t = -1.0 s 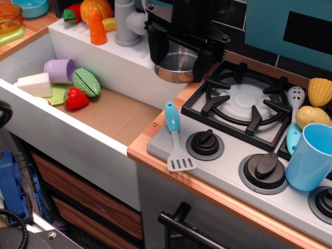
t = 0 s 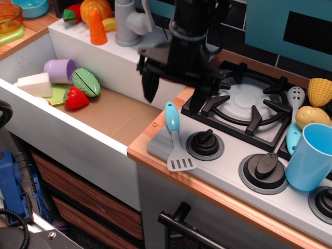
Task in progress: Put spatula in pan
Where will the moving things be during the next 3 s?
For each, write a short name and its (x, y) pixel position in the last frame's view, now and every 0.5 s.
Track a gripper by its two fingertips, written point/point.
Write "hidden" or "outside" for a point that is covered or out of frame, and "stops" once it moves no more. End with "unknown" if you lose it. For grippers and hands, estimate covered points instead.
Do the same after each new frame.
gray spatula with blue handle: (177, 141) (177, 141) (177, 141) (176, 144) (169, 156) (145, 123) (145, 73)
black robot gripper: (149, 101)/(193, 114) (144, 117)/(186, 129) (148, 118)/(190, 129) (158, 122)/(192, 131) (176, 126)/(190, 129) (159, 98)/(172, 101) (164, 54)/(175, 58)

